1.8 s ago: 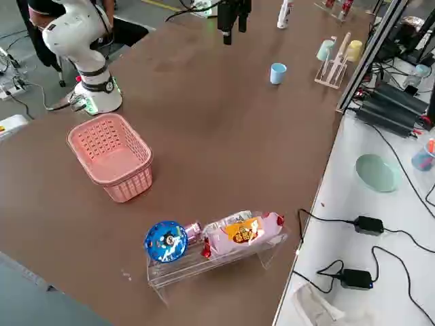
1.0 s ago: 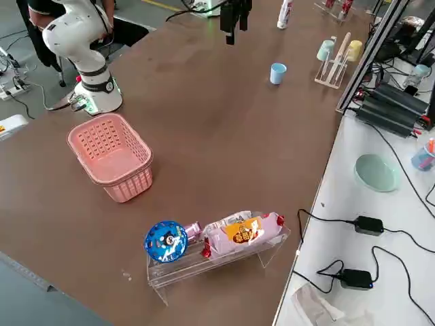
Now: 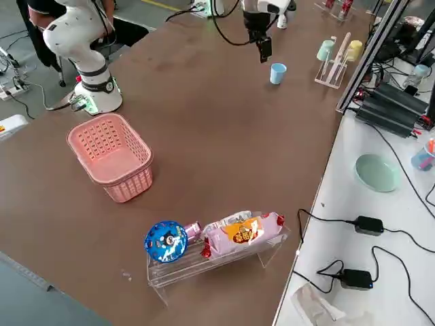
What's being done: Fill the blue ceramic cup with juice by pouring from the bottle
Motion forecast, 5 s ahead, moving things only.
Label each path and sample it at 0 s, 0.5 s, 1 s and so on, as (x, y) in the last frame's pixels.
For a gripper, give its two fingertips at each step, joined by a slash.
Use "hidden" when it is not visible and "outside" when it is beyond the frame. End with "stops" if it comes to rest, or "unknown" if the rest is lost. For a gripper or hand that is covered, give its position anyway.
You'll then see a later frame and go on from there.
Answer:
robot's left gripper: outside outside outside outside (284, 1)/(296, 6) (283, 8)/(295, 12) (280, 9)/(292, 14) (279, 10)/(291, 15) (280, 12)/(289, 15) (281, 12)/(288, 15) (286, 10)/(293, 14)
robot's right gripper: (263, 60)/(253, 42) (275, 73)/(259, 59) (281, 94)/(265, 83) (282, 92)/(269, 81) (283, 93)/(271, 82) (280, 89)/(267, 79) (279, 86)/(267, 76) stops

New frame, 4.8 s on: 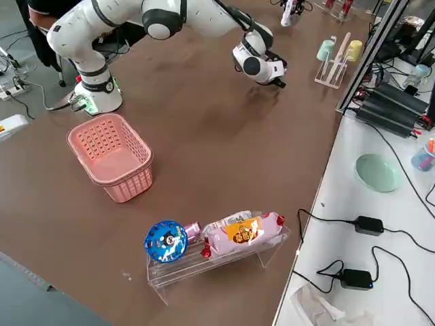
white juice bottle: (289, 10) (292, 14) (295, 19) (297, 23) (298, 29) (298, 35) (298, 39) (297, 42) (296, 44) stops
robot's left gripper: (285, 10)/(291, 13) (289, 12)/(296, 16) (292, 17)/(299, 21) (294, 24)/(301, 28) (296, 29)/(303, 32) (293, 40)/(301, 44) (291, 47)/(299, 50) (290, 52)/(298, 54) stops

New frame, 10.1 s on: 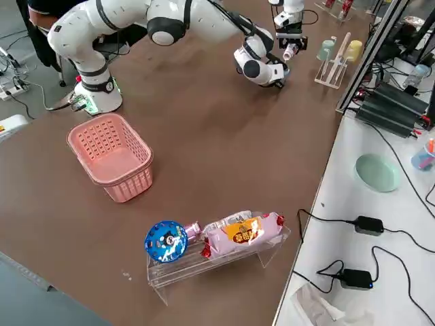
white juice bottle: (290, 52) (292, 50) (295, 48) (298, 46) (305, 38) (311, 22) (312, 11) (311, 5) (310, 2) hidden hidden
robot's left gripper: (290, 54)/(297, 55) (289, 55)/(297, 55) (288, 56)/(296, 56) (293, 55)/(301, 55) (300, 47)/(308, 47) (307, 30)/(315, 30) (306, 18)/(313, 20) (308, 7)/(315, 9) outside/(314, 1) (302, 2)/(309, 3) (297, 7)/(303, 8)
robot's right gripper: (281, 85)/(272, 80) (281, 85)/(272, 80) (281, 86)/(272, 80) (281, 86)/(271, 79) (282, 87)/(270, 79) (282, 88)/(269, 79) (282, 88)/(270, 78) (284, 89)/(271, 79) (297, 98)/(278, 93) (302, 111)/(282, 105) (298, 114)/(288, 99)

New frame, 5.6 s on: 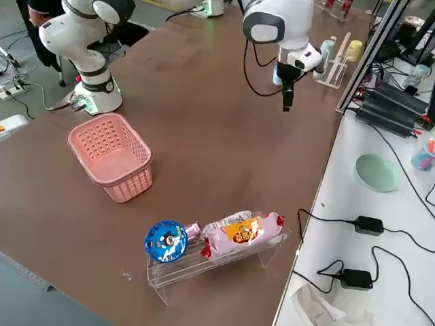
white juice bottle: hidden hidden (309, 14) (303, 12) (296, 10) stops
robot's left gripper: (292, 9)/(298, 11) (292, 10)/(298, 11) (291, 9)/(300, 11) (290, 7)/(304, 9) (291, 4)/(303, 6) (291, 3)/(304, 5) outside outside outside outside outside
robot's right gripper: (286, 109)/(285, 93) (281, 80)/(285, 65) (266, 76)/(276, 63) (254, 68)/(269, 53) (240, 60)/(256, 47) (236, 57)/(252, 44) (236, 52)/(252, 39) (236, 52)/(251, 39) stops

